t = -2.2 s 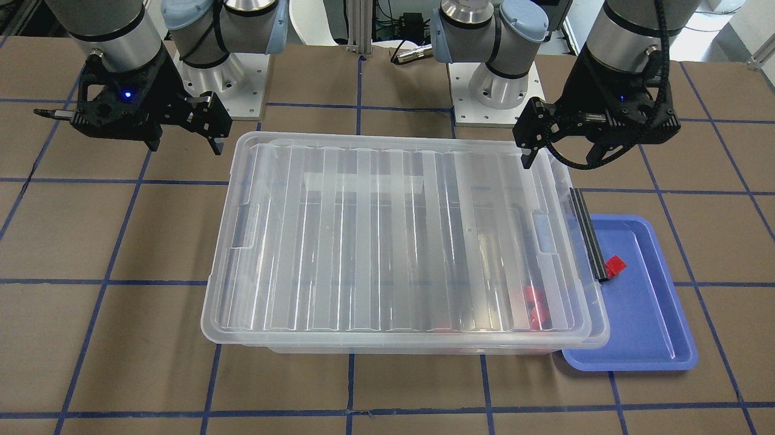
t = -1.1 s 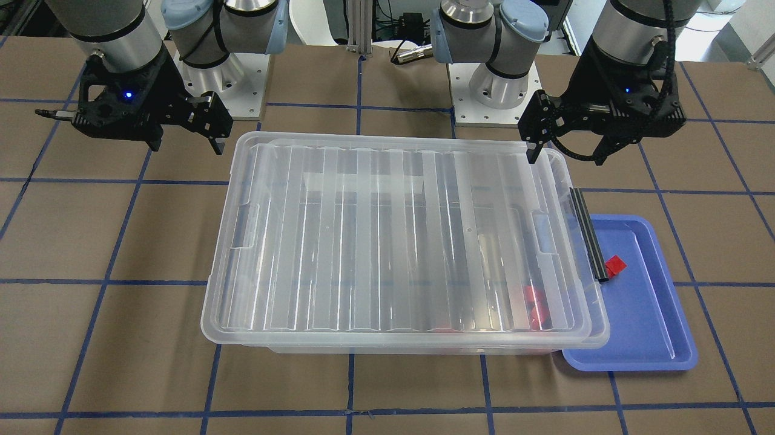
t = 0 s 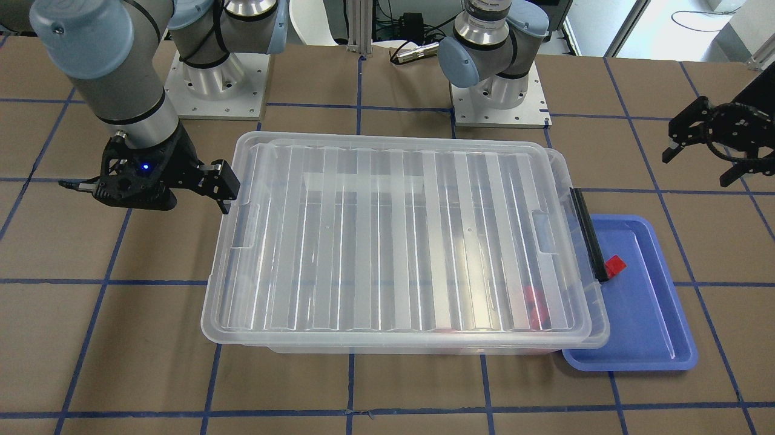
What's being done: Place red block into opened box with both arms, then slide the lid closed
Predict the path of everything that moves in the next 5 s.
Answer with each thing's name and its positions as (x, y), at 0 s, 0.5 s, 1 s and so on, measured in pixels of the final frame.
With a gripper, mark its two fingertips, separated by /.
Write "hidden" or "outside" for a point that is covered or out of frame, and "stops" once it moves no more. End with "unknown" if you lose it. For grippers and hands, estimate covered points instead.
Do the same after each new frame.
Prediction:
red block: (614, 266) (614, 266) (614, 266) (614, 266) (614, 266) (614, 266) (614, 266) (631, 269) (652, 261) (648, 247) (601, 239)
clear plastic lid: (394, 234) (394, 234) (394, 234) (394, 234) (393, 234) (392, 234) (390, 234) (375, 234) (353, 234) (330, 234) (316, 234)
robot's left gripper: (717, 183)/(664, 162) (678, 244)/(634, 220) (649, 265)/(611, 241) (635, 270)/(599, 245) (626, 274)/(591, 251) (620, 275)/(591, 256) (612, 273)/(599, 264) (630, 277)/(615, 268) (660, 271)/(642, 263) (672, 248)/(652, 241) (624, 240)/(602, 233)
robot's right gripper: (225, 209)/(170, 205) (227, 222)/(173, 218) (230, 224)/(177, 221) (232, 228)/(179, 224) (234, 229)/(183, 226) (234, 231)/(183, 228) (228, 233)/(176, 230) (216, 234)/(164, 233) (188, 235)/(134, 235) (167, 234)/(113, 236) (156, 234)/(101, 236)

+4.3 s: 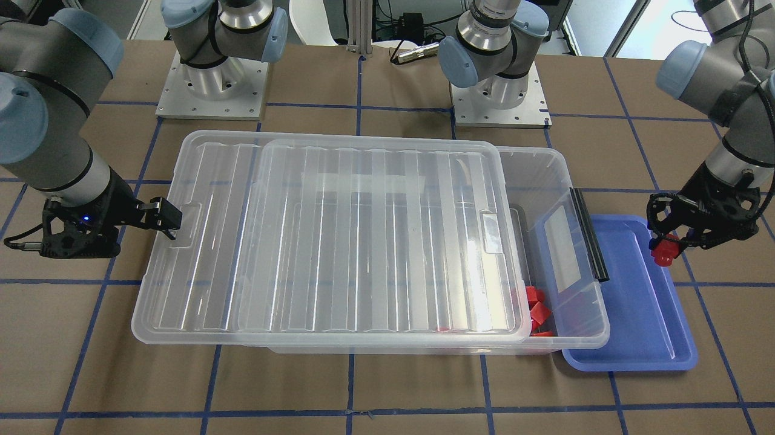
red block: (666, 250) (620, 242) (573, 235) (542, 231) (527, 232) (511, 233) (507, 239) (504, 244) (502, 246) stops
clear plastic lid: (335, 234) (321, 234) (307, 233) (297, 233) (290, 232) (283, 232) stops
robot's left gripper: (669, 256)/(650, 249) (650, 243)/(628, 236) (585, 237)/(564, 231) (540, 231)/(522, 227) (522, 230)/(505, 226) (516, 233)/(499, 229) (512, 240)/(496, 236) (516, 242)/(493, 237) (525, 242)/(489, 235) (545, 241)/(497, 232) (572, 198)/(517, 187)
robot's right gripper: (172, 234)/(119, 235) (161, 235)/(106, 236) (145, 234)/(90, 236) (131, 233)/(75, 237) (120, 232)/(64, 237) (119, 232)/(63, 236) (117, 229)/(59, 233) (103, 211)/(41, 215) (96, 178)/(31, 179) (159, 167)/(93, 166) (171, 167)/(106, 167)

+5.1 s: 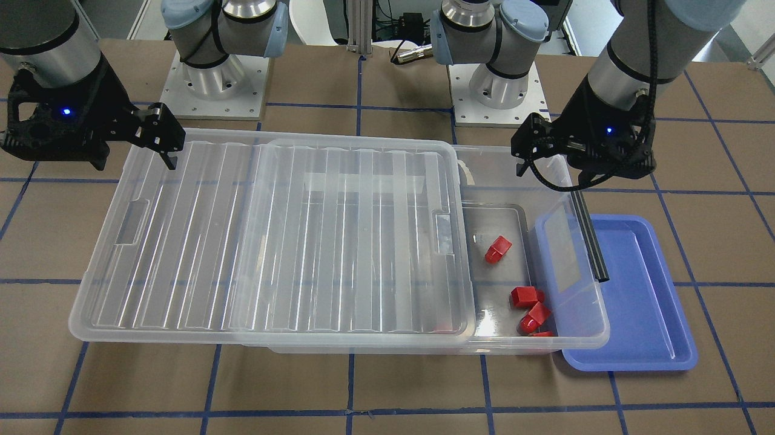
clear plastic lid: (283, 232) (283, 232) (283, 232) (283, 232) (283, 232) (283, 232) (283, 232) (284, 232) (305, 233) (332, 234) (355, 234)
robot's left gripper: (575, 184)/(519, 174) (562, 164)/(502, 158) (570, 164)/(508, 159) (573, 162)/(512, 158) stops
robot's right gripper: (172, 166)/(106, 166) (166, 165)/(101, 164) (112, 175)/(46, 174) (66, 200)/(3, 205) (67, 212)/(9, 219) (84, 222)/(29, 228) (94, 224)/(41, 230) (104, 226)/(53, 231) (120, 227)/(70, 229) (153, 229)/(103, 229) (184, 233)/(134, 230)

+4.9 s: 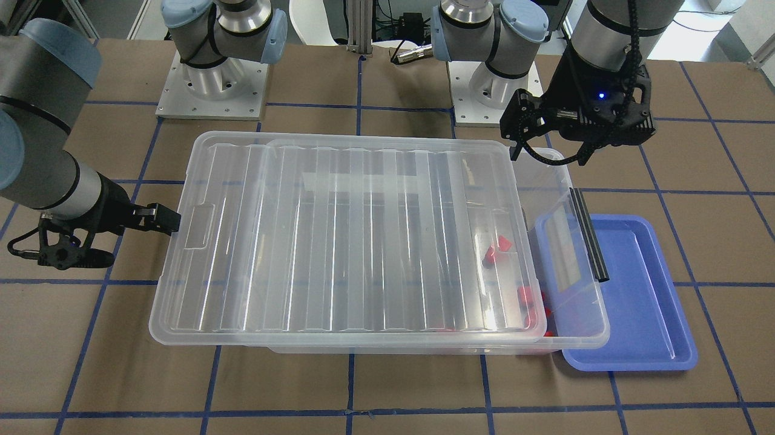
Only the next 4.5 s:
clear plastic lid: (351, 234) (364, 234) (377, 234) (390, 234) stops
robot's right gripper: (176, 232)/(126, 229) (198, 234)/(148, 229) (209, 235)/(160, 229) (215, 236)/(167, 229) (218, 236)/(169, 229) (204, 234)/(152, 227) (190, 170)/(131, 163) (207, 142)/(150, 132) stops

